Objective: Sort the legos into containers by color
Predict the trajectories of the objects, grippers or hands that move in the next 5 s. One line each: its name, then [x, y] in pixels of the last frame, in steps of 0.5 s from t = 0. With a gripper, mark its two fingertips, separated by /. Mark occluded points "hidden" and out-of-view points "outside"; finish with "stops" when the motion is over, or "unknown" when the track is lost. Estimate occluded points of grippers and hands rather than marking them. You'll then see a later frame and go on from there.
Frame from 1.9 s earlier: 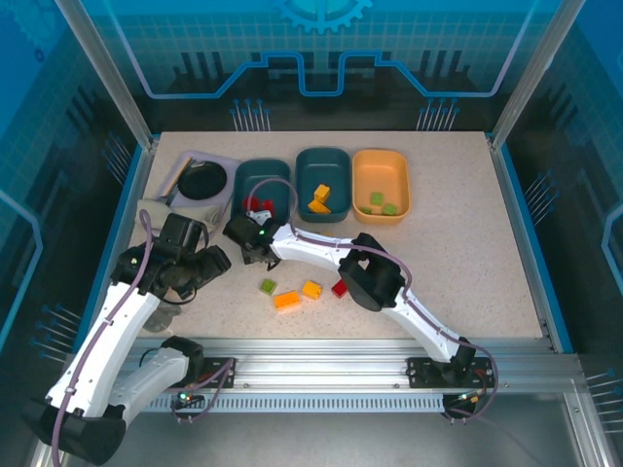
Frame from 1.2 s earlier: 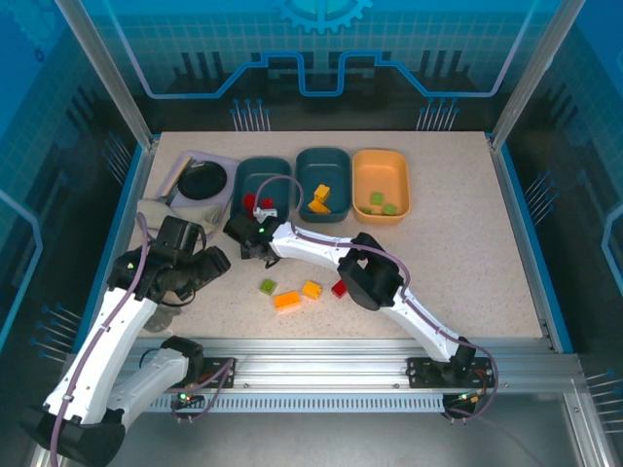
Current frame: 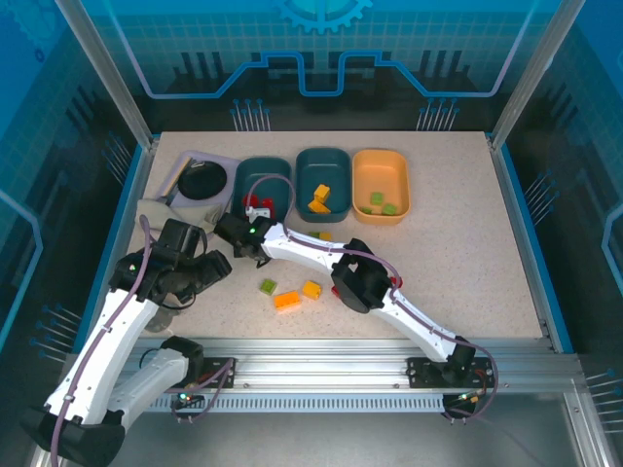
robot's left gripper: [198, 285]/[223, 269] [199, 285]/[223, 270] [199, 287]/[223, 271] [221, 278]/[244, 264] [272, 227]/[295, 216] [296, 199]/[319, 189] [301, 213]/[324, 204] [331, 258]/[352, 260] [335, 286]/[358, 296] [336, 278]/[359, 291] [336, 283]/[351, 294]
robot's right gripper: [248, 246]/[280, 245] [253, 243]/[279, 243] [257, 241]/[277, 240] [282, 246]/[303, 245] [356, 180]/[375, 187] [370, 175]/[387, 183] [358, 167]/[382, 175] [373, 196]/[400, 202] [390, 259]/[417, 262] stops

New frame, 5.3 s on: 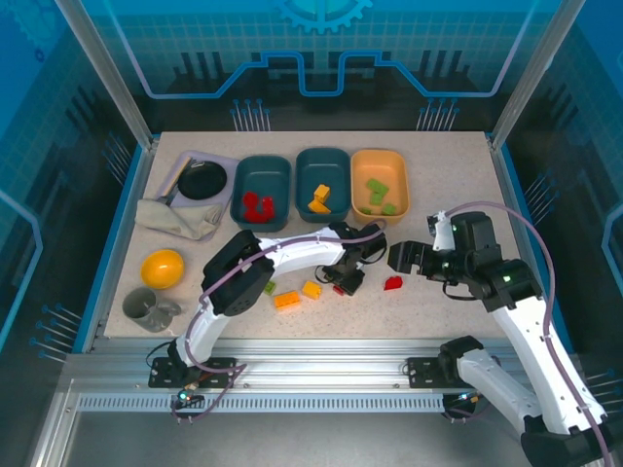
long red lego brick: [344, 285] [294, 210] [289, 205] [283, 200] [282, 199] [282, 199] [282, 199] [282, 199] [282, 199] hidden hidden
small green lego brick: [268, 286] [268, 286] [268, 286] [268, 286] [268, 286] [268, 286] [268, 286] hidden hidden [367, 188] [362, 194]
robot's left gripper: [338, 283]/[346, 289] [291, 213]/[301, 211] [269, 196]/[278, 192] [269, 203]/[284, 195] [263, 189]/[285, 177] [211, 266]/[234, 245] [190, 291]/[216, 266] [198, 286]/[223, 262] [266, 235]/[293, 220] [295, 210]/[322, 197] [298, 221]/[325, 213]
robot's right gripper: [390, 255]/[417, 261] [352, 238]/[377, 234] [317, 208]/[340, 205] [315, 208]/[339, 206] [301, 239]/[324, 229] [262, 296]/[283, 273] [262, 296]/[275, 278] [270, 284]/[277, 276] [355, 181]/[365, 181] [361, 187]/[371, 191] [356, 188]/[373, 197]

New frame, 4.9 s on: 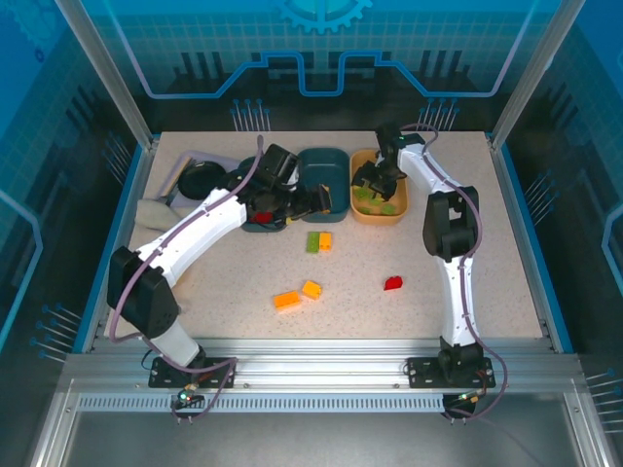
long yellow lego brick: [286, 300] [286, 300] [286, 300] [286, 302] [286, 297] [301, 239] [319, 204] [332, 201] [335, 200] hidden hidden
robot's left gripper: [299, 217]/[326, 207] [282, 261]/[310, 261] [271, 292]/[301, 308] [277, 294]/[301, 310] [279, 300]/[288, 306] [290, 227]/[301, 228] [324, 189]/[334, 188] [325, 198]/[341, 195] [316, 184]/[338, 178] [267, 231]/[289, 220] [252, 263]/[274, 249]
robot's right gripper: [356, 189]/[372, 198] [343, 174]/[364, 179] [342, 241]/[366, 239] [351, 261]/[374, 258] [352, 261]/[373, 258] [349, 229]/[370, 228] [349, 194]/[370, 198] [350, 196]/[371, 201] [336, 228]/[360, 226] [320, 248]/[344, 246] [316, 237]/[337, 238]

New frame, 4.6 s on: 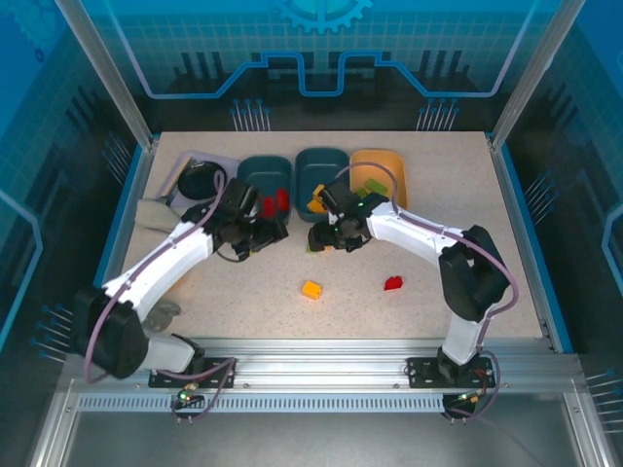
yellow lego brick: [325, 240] [325, 240] [326, 241] [327, 226] [329, 206] [325, 195] [321, 185] [318, 178] stops
robot's left gripper: [260, 248]/[282, 236] [252, 262]/[274, 249] [253, 262]/[274, 249] [255, 263]/[277, 250] [272, 246]/[295, 235] [276, 228]/[298, 216] [282, 224]/[303, 212] [327, 229]/[349, 228] [375, 267]/[392, 283] [389, 271]/[404, 292] [392, 280]/[397, 287]
robot's right gripper: [317, 245]/[340, 244] [316, 238]/[337, 238] [320, 241]/[332, 241] [330, 242]/[339, 243] [324, 201]/[332, 201] [310, 172]/[318, 174] [310, 173]/[324, 177] [336, 151]/[354, 156] [413, 220]/[440, 232] [427, 232]/[456, 247] [426, 232]/[454, 247]

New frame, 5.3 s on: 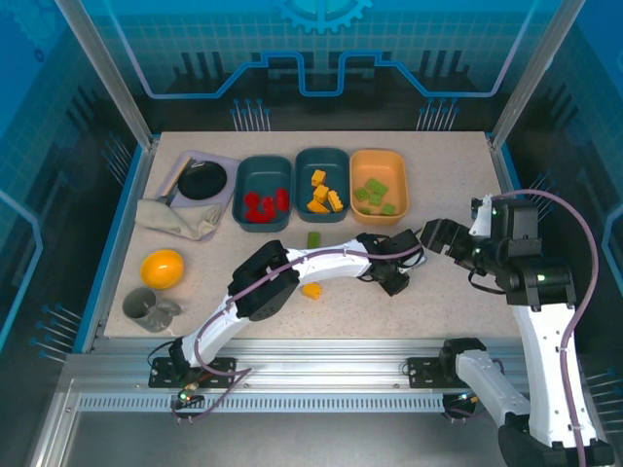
long green lego brick: [312, 241] [312, 241] [312, 241] [312, 241] [312, 241] [312, 241] [313, 242] [317, 243] [340, 220] [373, 185] [371, 180]
robot's left gripper: [393, 280]/[397, 285] [335, 207]/[342, 209] [260, 180]/[267, 178] [257, 184]/[264, 182] [253, 180]/[272, 175] [248, 202]/[273, 189] [230, 243]/[258, 226] [231, 244]/[259, 228] [253, 241]/[281, 229] [290, 212]/[317, 203] [308, 198]/[334, 192]
robot's right gripper: [426, 232]/[452, 246] [386, 215]/[412, 218] [315, 200]/[338, 199] [308, 205]/[329, 204] [309, 233]/[331, 228] [304, 250]/[326, 246] [305, 250]/[325, 247] [310, 247]/[321, 246] [324, 229]/[334, 229] [367, 177]/[375, 180] [364, 167]/[371, 172]

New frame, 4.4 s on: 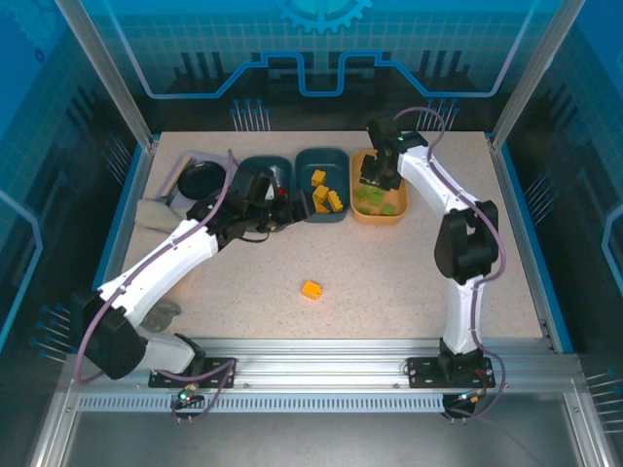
long green lego brick: [374, 186] [371, 181] [369, 177] [367, 174] [367, 174] [367, 174] [367, 174] [367, 174] [367, 174] [367, 174] hidden
small yellow lego brick: [311, 290] [311, 290] [311, 290] [311, 290] [311, 290] [311, 290] [310, 286] [317, 238] [328, 177] [334, 180] [338, 186]
robot's left gripper: [285, 217]/[311, 207] [305, 200]/[332, 193] [312, 201]/[339, 195] [303, 223]/[330, 215] [291, 290]/[315, 270] [304, 307]/[322, 283] [310, 298]/[317, 289] [312, 228]/[320, 219] [329, 176]/[339, 171] [330, 182]/[341, 177] [331, 177]/[345, 170]
robot's right gripper: [367, 182]/[376, 185] [364, 166]/[371, 171] [361, 164]/[373, 174] [354, 155]/[373, 165] [340, 258]/[359, 252] [351, 292]/[367, 281] [353, 294]/[369, 284] [355, 251]/[373, 247] [346, 186]/[366, 189] [348, 185]/[370, 191] [346, 184]/[374, 192]

